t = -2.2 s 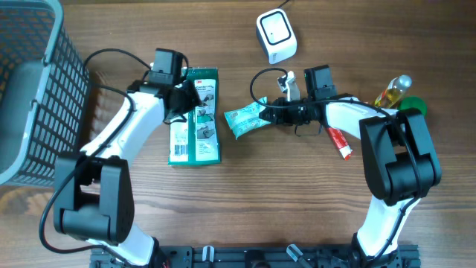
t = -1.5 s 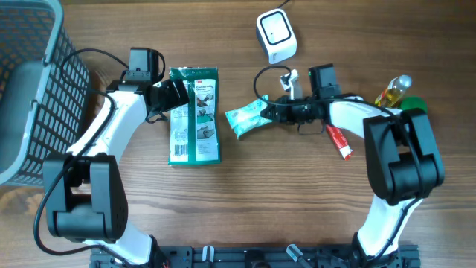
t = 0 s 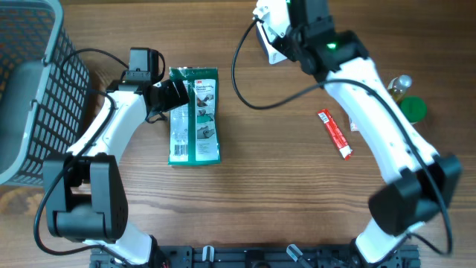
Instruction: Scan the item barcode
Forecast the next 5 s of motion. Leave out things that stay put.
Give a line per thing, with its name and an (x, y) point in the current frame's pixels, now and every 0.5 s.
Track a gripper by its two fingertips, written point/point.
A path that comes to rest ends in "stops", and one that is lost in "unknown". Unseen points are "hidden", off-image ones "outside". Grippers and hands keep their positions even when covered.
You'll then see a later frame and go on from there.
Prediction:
small mint-green packet: hidden hidden hidden hidden hidden (301, 130) (307, 138) (307, 138) (307, 138) (329, 140) (341, 138)
red stick sachet: (335, 134) (335, 134) (335, 134) (335, 134) (335, 134) (335, 134) (339, 133) (339, 133) (339, 133) (347, 133) (356, 132)
robot's right gripper: (287, 22)/(289, 19) (284, 4)/(286, 1) (283, 20)/(285, 18) (274, 38)/(276, 35) (290, 47)/(292, 45) (305, 122)/(306, 120) (295, 102)/(315, 92) (277, 113)/(289, 112) (279, 129)/(291, 129) (309, 139)/(324, 138) (281, 127)/(297, 127)

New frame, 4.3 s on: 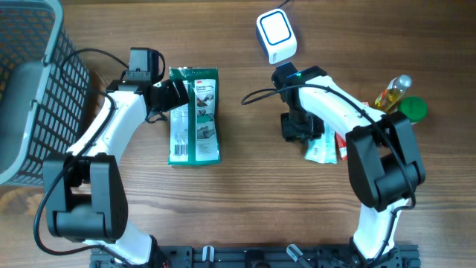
small mint-green packet: (321, 141) (341, 138) (341, 138) (341, 138) (341, 138) (341, 138) (341, 138) (341, 138) (341, 138) hidden hidden
green 3M glove package: (194, 116) (194, 116) (194, 116) (194, 116) (195, 117) (199, 120) (203, 123) (206, 125) (213, 122) (215, 120) (216, 120)
red stick sachet: (341, 133) (356, 132) hidden (356, 132) stops
robot's left gripper: (152, 108)/(183, 95) (152, 108)/(183, 95) (152, 108)/(183, 95) (158, 105)/(176, 98) (170, 115)/(171, 115) (180, 116)/(180, 116) (192, 118)/(193, 118) (192, 118)/(193, 117) (191, 121)/(193, 120) stops
robot's right gripper: (297, 141)/(311, 140) (308, 135)/(324, 134) (246, 123)/(262, 122) (230, 122)/(244, 122) (228, 124)/(242, 124) (222, 123)/(234, 124) (200, 139)/(209, 139) (204, 140)/(211, 140) (216, 128)/(226, 130) (218, 122)/(226, 124) (223, 124)/(224, 124)

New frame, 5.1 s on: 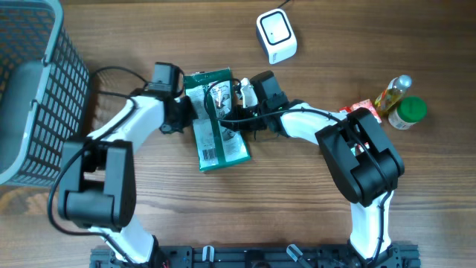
green 3M glove package: (216, 120) (213, 120) (212, 123) (210, 123) (213, 123) (217, 121) (221, 114) (230, 86) (234, 79) (232, 76) (232, 44)
robot's left gripper: (187, 121)/(189, 120) (197, 133)/(198, 133) (195, 139)/(197, 138) (186, 142)/(186, 142) (191, 143)/(191, 143) (192, 139)/(192, 139) (174, 123)/(174, 123) (147, 107)/(155, 101) (147, 99)/(160, 96) (143, 95)/(177, 93) (143, 94)/(177, 93)
robot's right gripper: (223, 123)/(224, 123) (217, 124)/(225, 124) (216, 126)/(224, 126) (216, 126)/(224, 126) (216, 128)/(224, 129) (217, 132)/(223, 133) (229, 128)/(229, 128) (244, 102)/(244, 101) (252, 96)/(252, 96) (253, 91)/(253, 91) (258, 49)/(259, 48)

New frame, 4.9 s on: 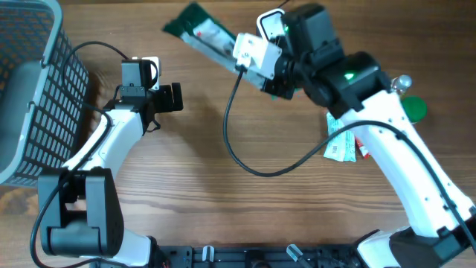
green 3M glove package: (231, 51) (238, 15) (249, 3) (244, 14) (242, 22) (249, 29) (306, 49) (320, 115) (318, 120) stops
robot's right gripper: (257, 63)/(257, 63) (257, 19)/(257, 18) outside (256, 15)/(256, 15) (246, 38)/(247, 38) (256, 34)/(256, 34) (309, 62)/(309, 62) (322, 128)/(323, 128) (323, 129)/(348, 126) (312, 116)/(314, 116) (318, 134)/(318, 134)

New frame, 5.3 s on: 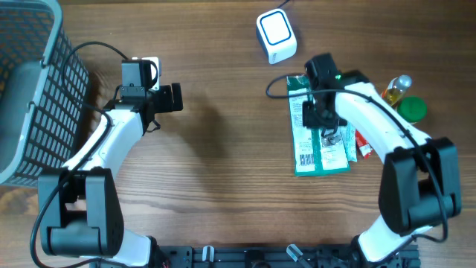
robot's left gripper: (143, 95)/(176, 93) (143, 95)/(176, 93) (143, 95)/(176, 93) (143, 95)/(176, 93) (143, 95)/(176, 93) (143, 95)/(176, 93) (143, 95)/(176, 93) (143, 95)/(176, 93) (143, 95)/(176, 93) (143, 95)/(176, 93) (125, 81)/(165, 79)
robot's right gripper: (315, 122)/(320, 122) (303, 106)/(339, 103) (299, 88)/(335, 86) (300, 85)/(337, 83) (344, 59)/(396, 58) (408, 120)/(471, 117) (380, 134)/(433, 127) (336, 137)/(376, 133) (333, 140)/(372, 135) stops

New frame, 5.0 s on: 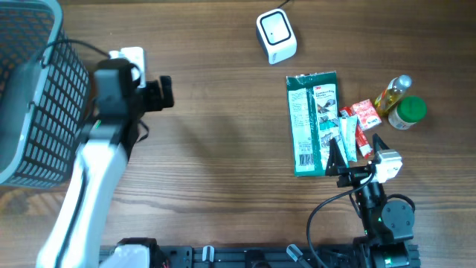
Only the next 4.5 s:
robot's left gripper: (125, 81)/(165, 79) (44, 124)/(110, 122) (60, 153)/(119, 149) (82, 134)/(128, 135) (112, 137)/(150, 132) (121, 145)/(158, 139) stops

